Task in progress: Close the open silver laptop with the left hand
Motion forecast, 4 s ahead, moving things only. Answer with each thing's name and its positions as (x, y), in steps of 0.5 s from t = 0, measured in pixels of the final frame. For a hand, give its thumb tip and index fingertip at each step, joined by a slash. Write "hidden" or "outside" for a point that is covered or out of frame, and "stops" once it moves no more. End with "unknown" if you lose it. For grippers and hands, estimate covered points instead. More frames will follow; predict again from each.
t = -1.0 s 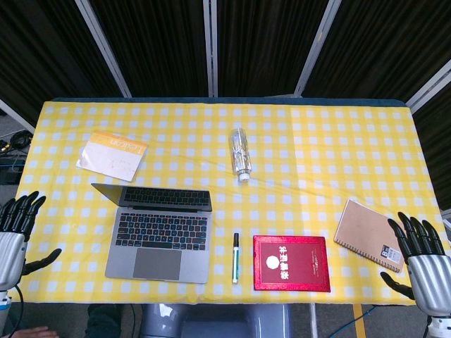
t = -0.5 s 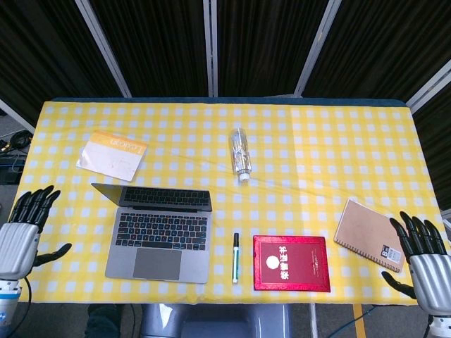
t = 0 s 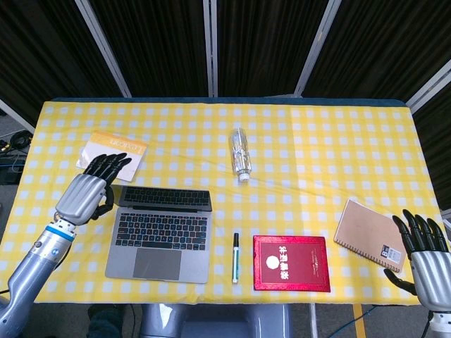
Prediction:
silver laptop: (158, 233) (158, 235) (158, 240) (159, 244) stops
left robot hand: (110, 189)/(131, 159) (125, 189)/(146, 185) (125, 197)/(146, 198) (122, 215)/(144, 220) (121, 242)/(142, 249) (127, 254)/(146, 261) (132, 262)/(150, 270) (129, 254)/(149, 257) (120, 240)/(147, 232)

